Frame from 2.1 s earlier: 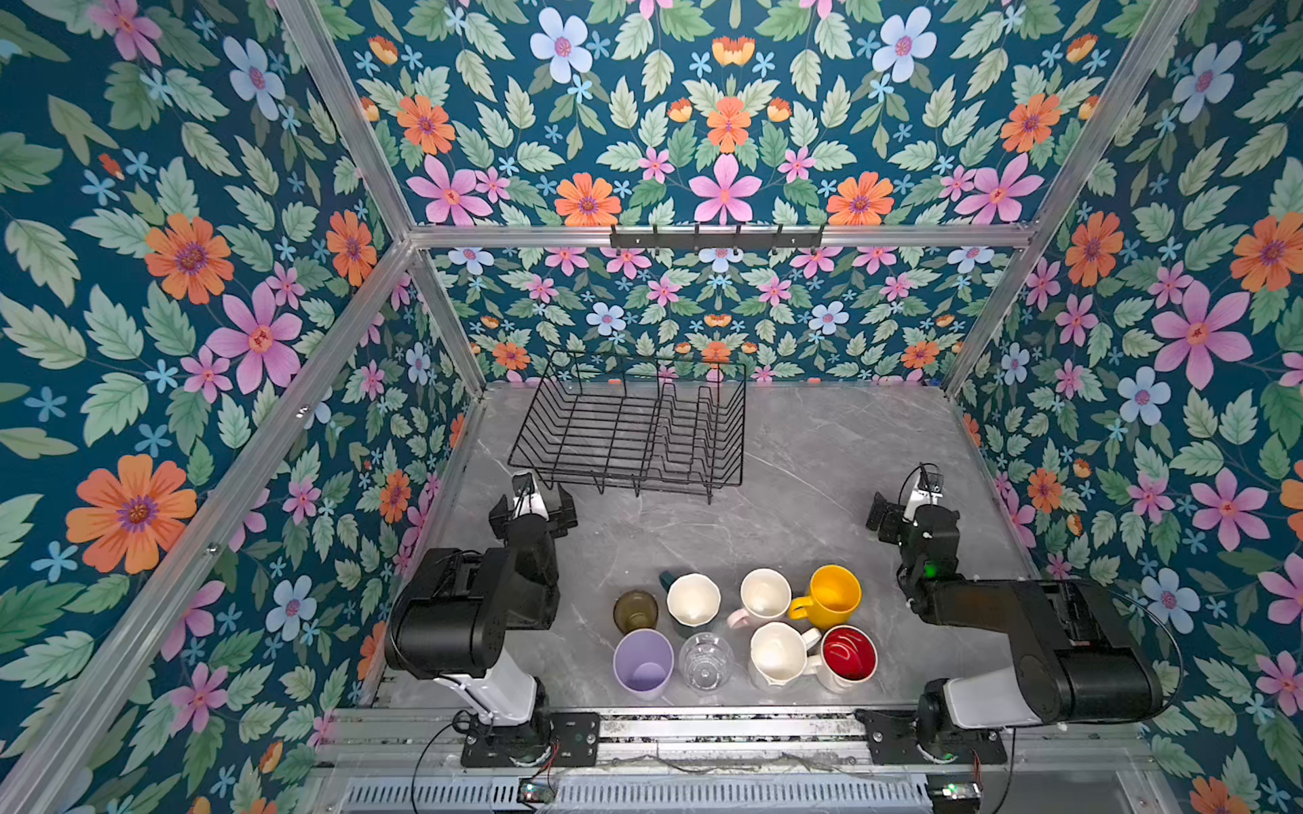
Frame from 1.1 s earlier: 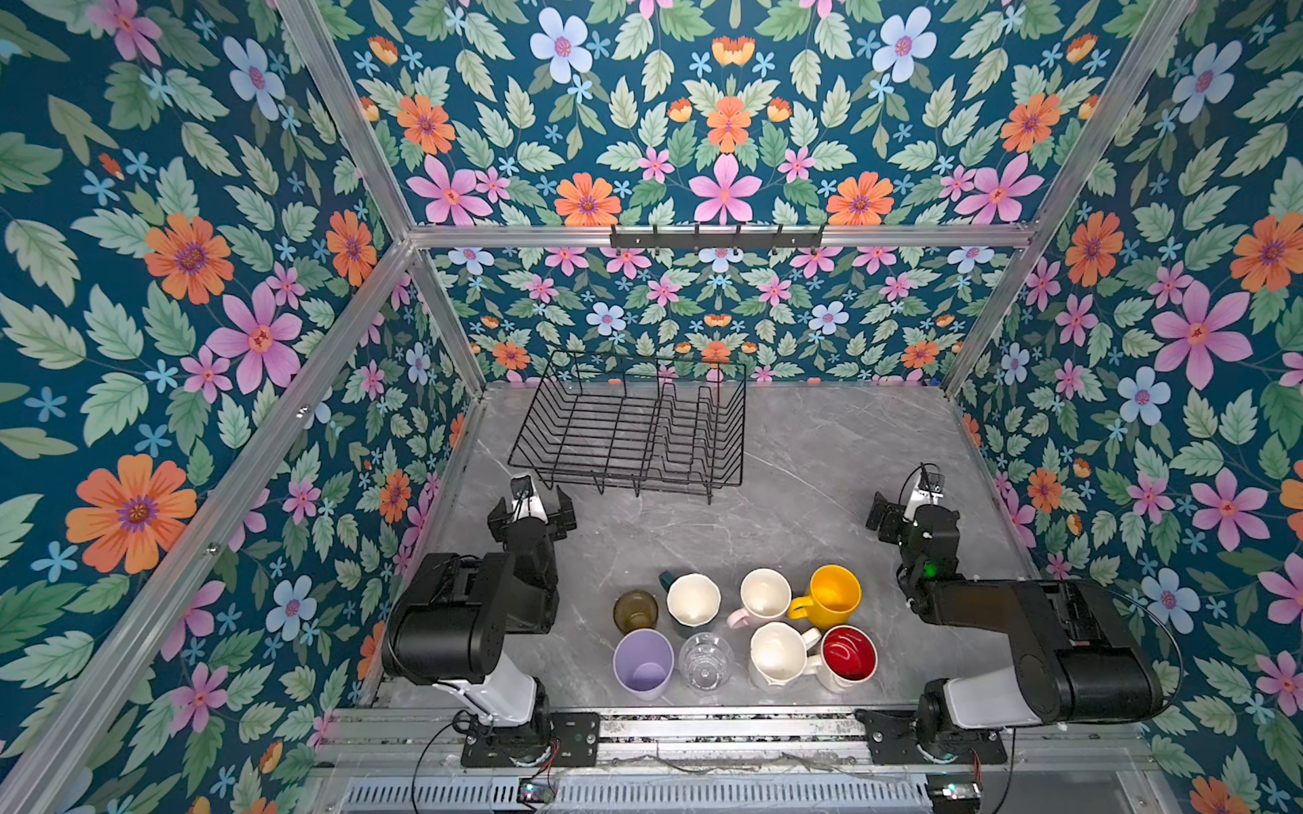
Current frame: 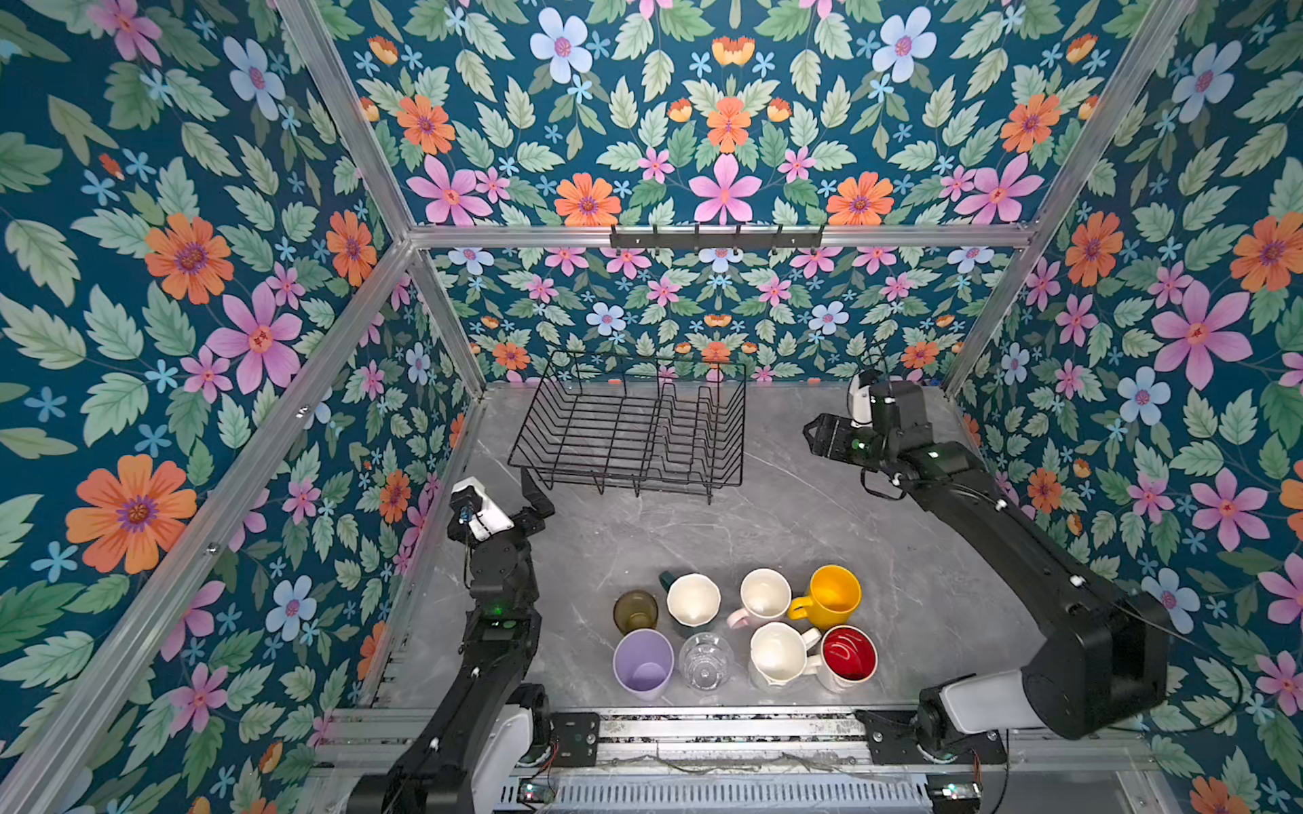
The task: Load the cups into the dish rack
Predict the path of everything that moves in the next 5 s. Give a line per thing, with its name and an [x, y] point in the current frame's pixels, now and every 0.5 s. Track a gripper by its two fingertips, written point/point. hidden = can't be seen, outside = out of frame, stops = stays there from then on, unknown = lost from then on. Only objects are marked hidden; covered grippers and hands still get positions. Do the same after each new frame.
black wire dish rack: [635, 427] [635, 427] [635, 427] [635, 427] [642, 434] [650, 440] [663, 446] [696, 448] [708, 450] [714, 450] [719, 452]
robot's left gripper: [465, 494]/[519, 469] [462, 464]/[517, 439] [461, 437]/[522, 417] [459, 463]/[520, 442] stops
robot's right gripper: [804, 429]/[840, 438] [758, 436]/[789, 441] [737, 440]/[763, 442] [735, 438]/[754, 439] [735, 438]/[743, 438] [742, 437]/[746, 438] [773, 446]/[776, 447] [805, 455]/[809, 456] [815, 457]/[818, 457] [822, 459]/[825, 460] [827, 464]/[831, 465]

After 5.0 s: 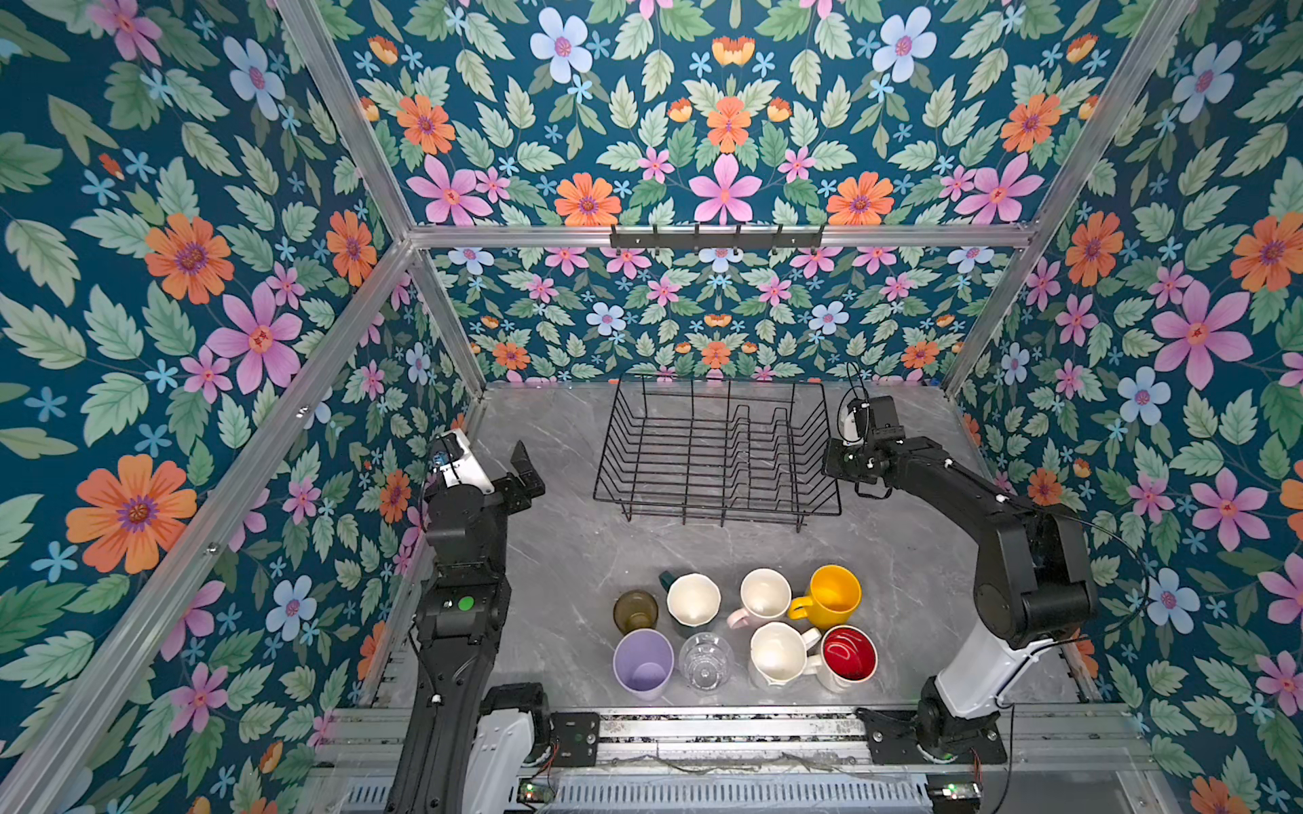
robot's left gripper: [460, 465]/[520, 445] [459, 462]/[518, 441] [518, 502]/[567, 490] [556, 576]/[592, 563] [570, 576]/[604, 567] [599, 553]/[634, 552] [608, 571]/[641, 573] [608, 596]/[641, 603] [617, 611]/[648, 623] [630, 623]/[659, 640] [632, 627]/[657, 642]
robot's right gripper: [827, 464]/[831, 465] [823, 448]/[853, 455] [825, 443]/[866, 452] [819, 448]/[857, 458] [804, 448]/[843, 456] stops

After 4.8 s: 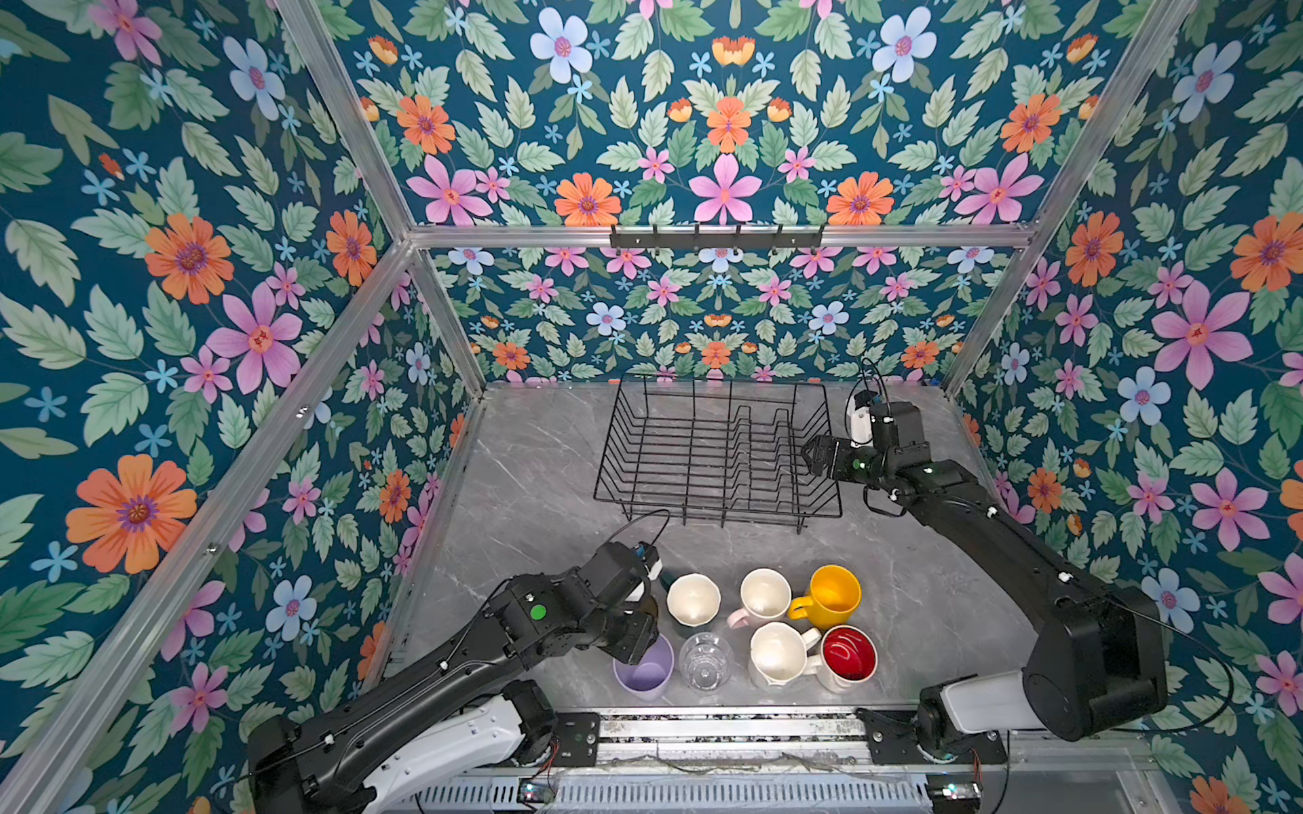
lavender plastic cup: [643, 661] [643, 661] [660, 663] [656, 631] [657, 559] [685, 468] [710, 467] [724, 465] [725, 468] stops
robot's left gripper: [631, 624]/[657, 640] [633, 634]/[653, 646] [641, 642]/[643, 643] [635, 613]/[637, 615] [637, 540]/[640, 541] [635, 443]/[637, 443] [675, 445]/[676, 446] [685, 448]/[685, 449] stops
robot's right gripper: [802, 451]/[844, 458] [804, 451]/[847, 458] [805, 450]/[848, 457] [803, 448]/[845, 454] [797, 440]/[835, 449] [794, 422]/[815, 431] [789, 436]/[796, 439] [772, 455]/[772, 446] [789, 435]/[798, 432] [792, 453]/[792, 437] [765, 479]/[761, 454]

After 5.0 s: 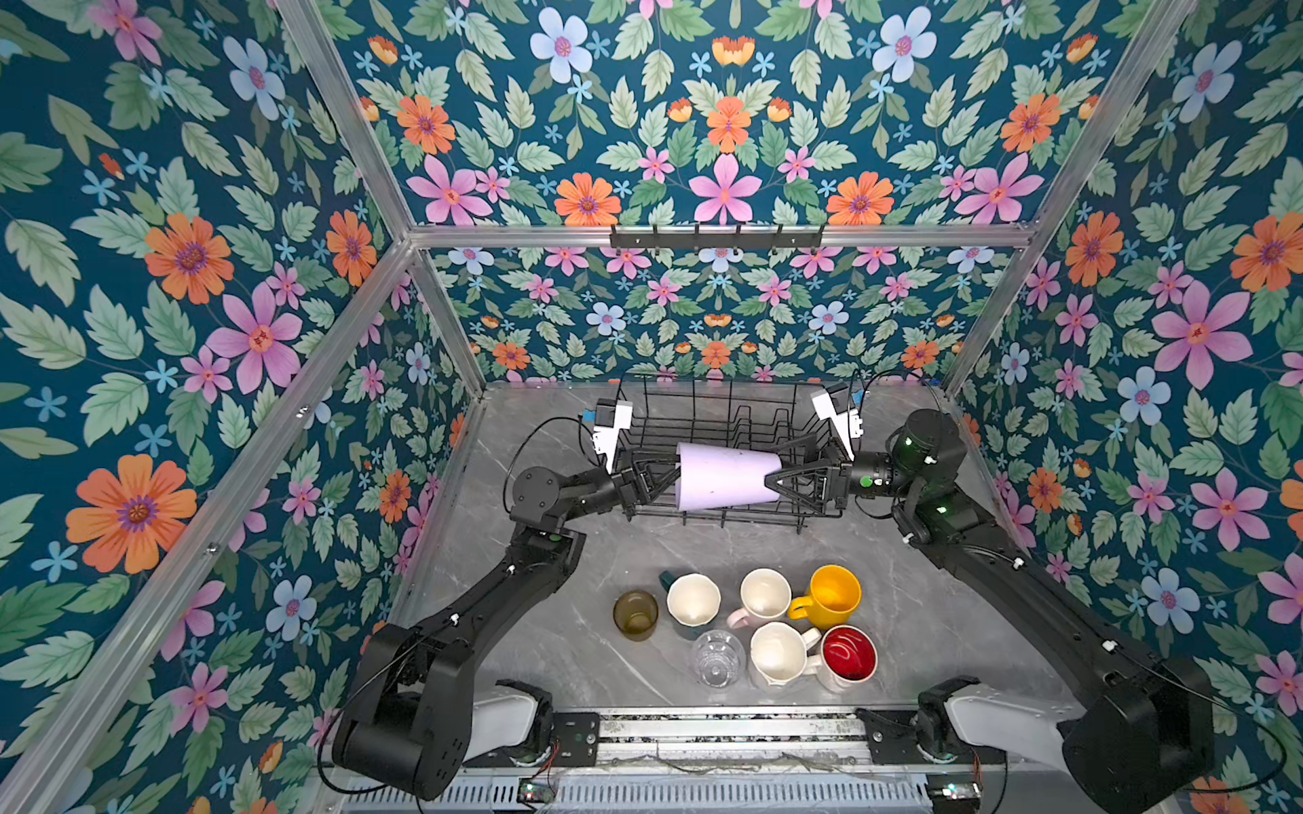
lavender plastic cup: [727, 478] [727, 478] [727, 476] [737, 464] [769, 433] [794, 400] [801, 380] [796, 390] [792, 404] [786, 416] [783, 419]
robot's left gripper: [690, 456]/[690, 457] [689, 458]/[690, 459] [690, 457]/[690, 458] [690, 456]/[690, 457] [680, 442]/[690, 463] [567, 453]/[614, 449] [534, 472]/[586, 459] [529, 473]/[582, 459] [528, 475]/[581, 461] [524, 479]/[577, 464] [520, 485]/[574, 468]
robot's right gripper: [766, 478]/[763, 454] [745, 486]/[740, 460] [734, 484]/[729, 462] [732, 479]/[729, 464] [753, 455]/[756, 444] [800, 414]/[828, 411] [798, 382]/[832, 377] [791, 396]/[823, 387] [783, 406]/[812, 396] [778, 422]/[804, 410] [769, 429]/[806, 414]

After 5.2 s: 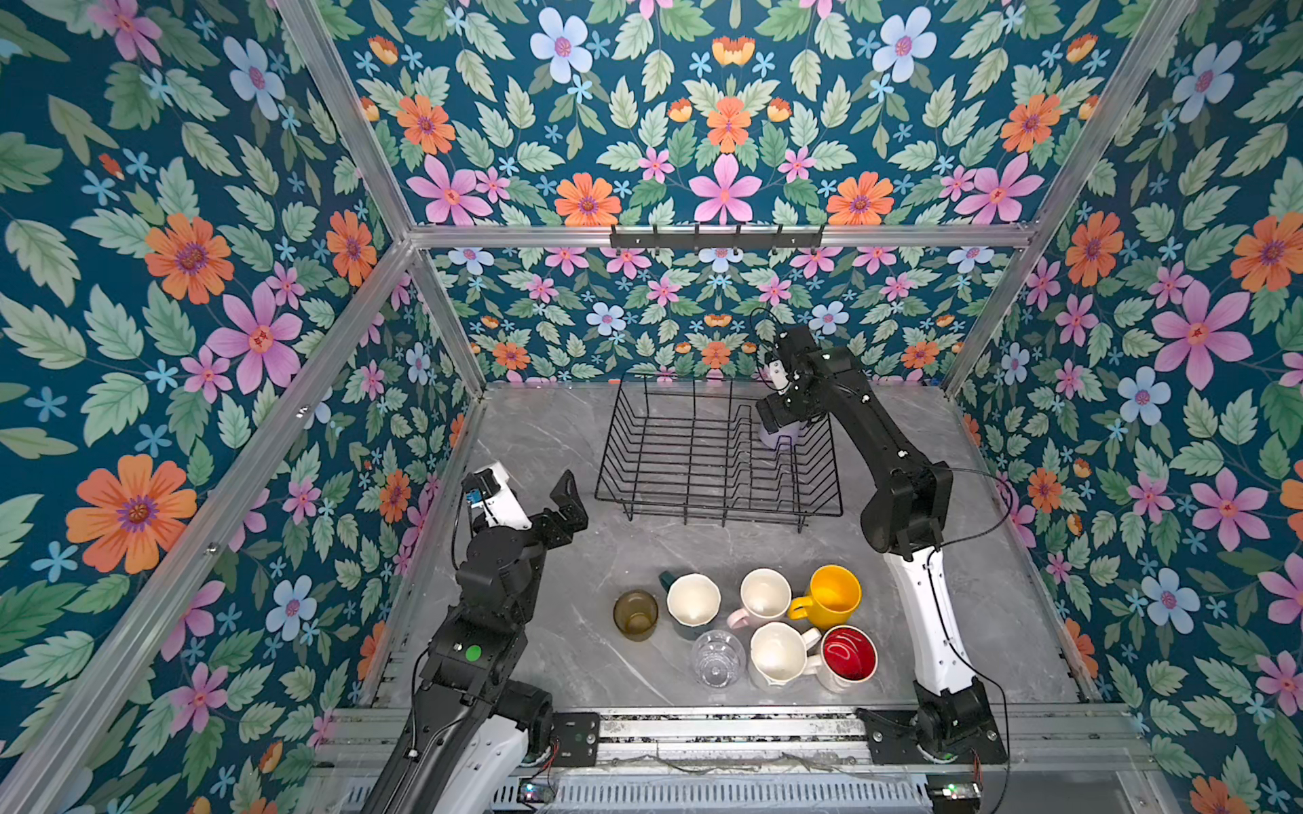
amber glass tumbler: [635, 613] [635, 613] [635, 613] [635, 613] [635, 613] [637, 609] [634, 582] [604, 521] [613, 470] [640, 465] [669, 471]
robot's left gripper: [516, 492]/[570, 474] [520, 518]/[572, 499] [571, 557]/[609, 545] [596, 582]/[625, 572] [609, 610]/[631, 606] [615, 610]/[627, 608] [617, 591]/[619, 591] [575, 526]/[578, 526] [598, 460]/[600, 460] [647, 460]/[648, 460] [665, 463]/[665, 464]
robot's right gripper: [767, 425]/[806, 410] [774, 411]/[818, 401] [767, 422]/[808, 421] [770, 424]/[811, 424] [771, 434]/[811, 433] [770, 438]/[809, 437] [767, 441]/[806, 439] [756, 438]/[790, 438] [754, 445]/[780, 442] [727, 465]/[739, 450] [720, 465]/[722, 450]

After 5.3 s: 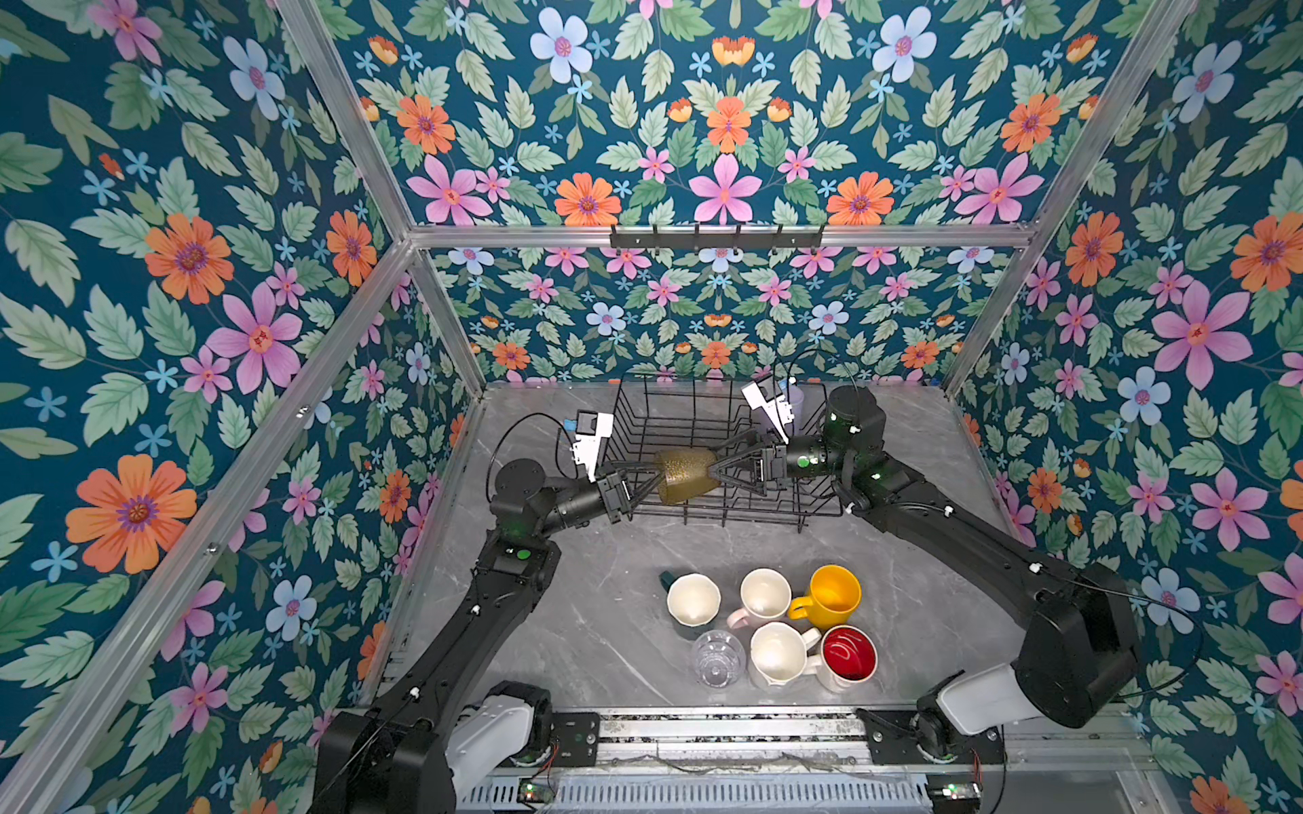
amber glass tumbler: [686, 474] [684, 474] [682, 474] [682, 474] [682, 470] [721, 448] [759, 425] [757, 417] [751, 415] stops
robot's left gripper: [666, 465]/[666, 465] [666, 465]/[666, 466] [666, 464]/[667, 465] [667, 464]/[667, 465] [664, 460]/[669, 464] [621, 452]/[654, 456] [535, 483]/[583, 465] [525, 492]/[574, 472] stops
robot's right gripper: [709, 470]/[708, 453] [690, 477]/[687, 462] [689, 475]/[686, 466] [690, 475]/[687, 466] [690, 470]/[689, 462] [732, 448]/[740, 440] [756, 428]/[781, 421] [754, 418]/[781, 410] [745, 416]/[772, 406] [741, 420]/[765, 409] [735, 428]/[759, 417]

